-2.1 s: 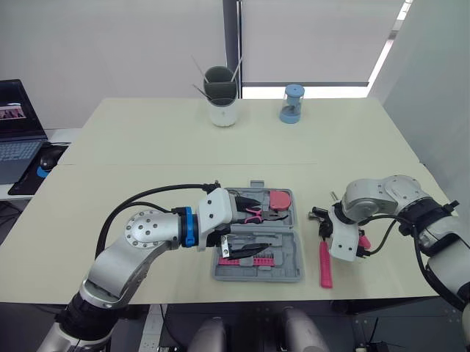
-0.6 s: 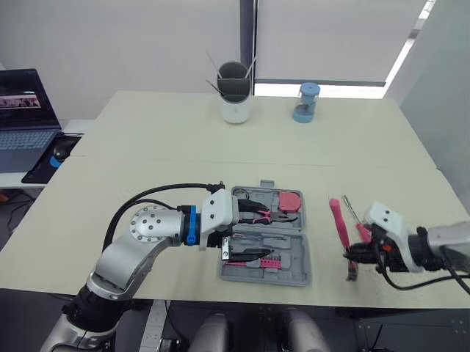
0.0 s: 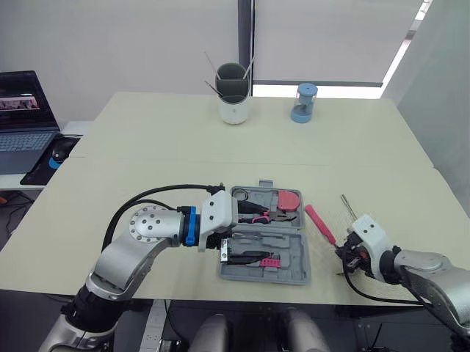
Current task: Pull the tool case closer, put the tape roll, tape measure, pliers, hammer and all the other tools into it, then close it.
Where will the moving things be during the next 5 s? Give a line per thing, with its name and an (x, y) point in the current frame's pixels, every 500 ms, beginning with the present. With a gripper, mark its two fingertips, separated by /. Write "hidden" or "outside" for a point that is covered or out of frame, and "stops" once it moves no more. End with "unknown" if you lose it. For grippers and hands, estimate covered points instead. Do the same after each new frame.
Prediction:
pink-handled hammer: (331, 240) (322, 234) (322, 234) (323, 234) (328, 232) (333, 231) (333, 231) (330, 230) (331, 228) (332, 219) (304, 224)
left gripper: (269, 210)/(273, 254) (268, 210)/(272, 255) (268, 209)/(271, 254) (267, 209)/(270, 252) (267, 209)/(269, 253) (267, 210)/(269, 254) (270, 208)/(273, 252) (273, 208)/(276, 252) (271, 206)/(274, 250) (257, 197)/(261, 241) (226, 210)/(225, 257)
right gripper: (336, 252)/(339, 248) (326, 249)/(332, 243) (324, 249)/(334, 242) (324, 249)/(336, 240) (328, 246)/(338, 239) (333, 243)/(340, 238) (328, 238)/(352, 231) (331, 238)/(351, 233) (329, 237)/(341, 231) (333, 227)/(340, 222) (312, 231)/(315, 225)

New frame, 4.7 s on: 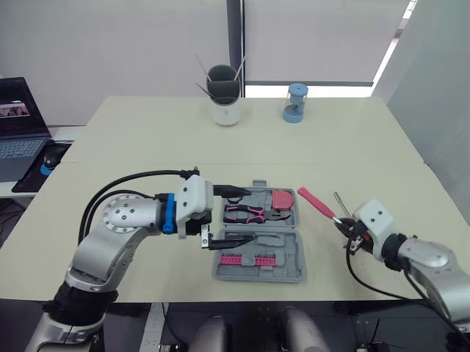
pink-handled hammer: (332, 216) (285, 230) (269, 265) (267, 259) (264, 254) (261, 249) (258, 248) stops
left gripper: (252, 193)/(256, 238) (209, 222)/(204, 270) (199, 244)/(185, 294) (197, 241)/(183, 289) (194, 237)/(181, 284) (194, 237)/(180, 284) (194, 241)/(180, 288) (192, 242)/(178, 289) (193, 237)/(181, 284) (195, 230)/(186, 275) (195, 228)/(188, 272)
right gripper: (334, 223)/(339, 219) (297, 236)/(299, 230) (283, 267)/(284, 260) (280, 262)/(280, 256) (276, 257)/(276, 251) (272, 252)/(272, 246) (269, 251)/(269, 245) (266, 252)/(267, 246) (254, 250)/(255, 245) stops

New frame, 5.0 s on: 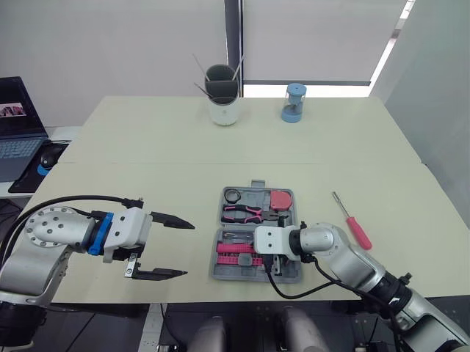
left gripper: (195, 228)/(188, 272) (196, 229)/(189, 273) (196, 226)/(192, 269) (196, 221)/(195, 263) (157, 204)/(171, 232) (118, 203)/(142, 222) (115, 197)/(140, 216) (225, 172)/(235, 212) (259, 192)/(264, 238) (256, 194)/(262, 239) (255, 192)/(262, 237)
right gripper: (252, 249)/(253, 244) (250, 250)/(251, 246) (255, 239)/(256, 234) (263, 221)/(264, 216) (352, 230)/(362, 199) (410, 220)/(434, 204) (412, 218)/(436, 203) (368, 219)/(389, 204) (342, 225)/(365, 216) (342, 225)/(357, 219) (342, 231)/(350, 227)

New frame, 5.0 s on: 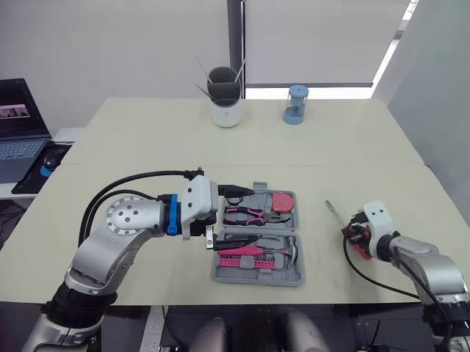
pink-handled screwdriver: (348, 230) (329, 240) (318, 226) (318, 226) (317, 226) (318, 226) (317, 225) (318, 225) (321, 225) (327, 232) (333, 238)
left gripper: (255, 192)/(262, 237) (254, 203)/(258, 248) (252, 208)/(252, 254) (254, 203)/(255, 249) (255, 199)/(259, 244) (251, 202)/(256, 246) (248, 204)/(253, 249) (248, 205)/(253, 250) (249, 206)/(253, 251) (252, 206)/(253, 252) (254, 207)/(253, 253)
right gripper: (342, 231)/(350, 227) (324, 240)/(331, 236) (313, 227)/(322, 224) (321, 230)/(322, 214) (330, 233)/(323, 204) (328, 227)/(312, 211) (325, 230)/(315, 226) (319, 227)/(315, 226) (317, 227)/(324, 227) (321, 230)/(327, 228) (324, 233)/(330, 229)

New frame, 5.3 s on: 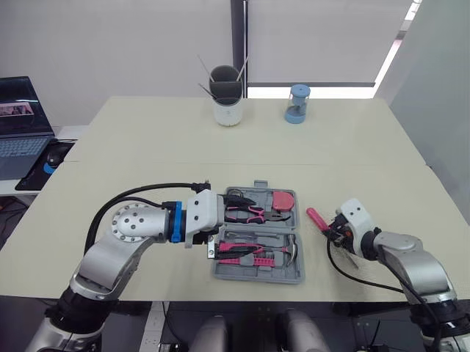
pink-handled screwdriver: (332, 238) (331, 237) (331, 236) (331, 236) (331, 236) (332, 237) (307, 246) (282, 256) (260, 264) (258, 266) (256, 270)
left gripper: (256, 203)/(258, 249) (256, 204)/(256, 250) (256, 203)/(257, 249) (256, 202)/(258, 246) (256, 202)/(258, 247) (256, 200)/(258, 245) (235, 214)/(232, 259) (214, 227)/(206, 273) (198, 239)/(185, 286) (200, 246)/(186, 293) (201, 248)/(187, 297)
right gripper: (323, 232)/(330, 228) (318, 237)/(334, 225) (316, 236)/(332, 224) (319, 231)/(326, 226) (317, 232)/(328, 225) (322, 232)/(329, 227) (298, 245)/(303, 239) (274, 258)/(277, 250) (253, 268)/(254, 259) (250, 271)/(250, 262) (247, 274)/(248, 265)

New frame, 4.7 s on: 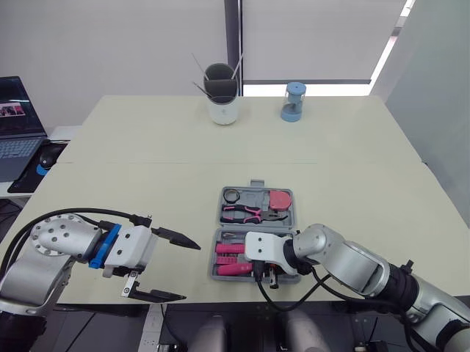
pink-handled hammer: (256, 249) (254, 249) (253, 249) (253, 249) (256, 249) (254, 249) (254, 249) (259, 253) (262, 258) (264, 262) (265, 265)
pink-handled screwdriver: (258, 267) (254, 271) (253, 272) (253, 272) (256, 271) (254, 271) (254, 271) (259, 276) (264, 282) (266, 287) (266, 290)
grey tool case: (256, 234) (255, 234) (254, 234) (254, 234) (256, 234) (255, 234) (255, 234) (260, 237) (264, 242) (266, 246) (266, 249)
black tape roll: (231, 196) (230, 196) (229, 196) (229, 196) (231, 196) (230, 196) (230, 196) (234, 199) (236, 203) (237, 206) (237, 208)
pink tape measure: (280, 199) (278, 199) (278, 199) (278, 199) (280, 199) (278, 199) (279, 200) (283, 202) (286, 206) (287, 209) (287, 211)
pink and black pliers: (254, 215) (253, 215) (252, 215) (252, 215) (254, 215) (253, 215) (253, 215) (257, 218) (260, 222) (261, 226) (261, 228)
left gripper: (201, 249)/(187, 297) (201, 248)/(188, 296) (206, 243)/(192, 290) (206, 246)/(192, 294) (203, 216)/(208, 252) (207, 228)/(208, 232) (217, 223)/(218, 226) (224, 227)/(225, 230) (227, 232)/(228, 235) (228, 236)/(229, 239) (223, 239)/(224, 242)
right gripper: (249, 272)/(249, 263) (246, 275)/(247, 267) (248, 267)/(249, 263) (242, 274)/(244, 270) (283, 238)/(284, 233) (307, 232)/(308, 228) (297, 232)/(298, 228) (294, 233)/(295, 229) (297, 237)/(298, 233) (299, 241)/(300, 237) (311, 238)/(312, 234)

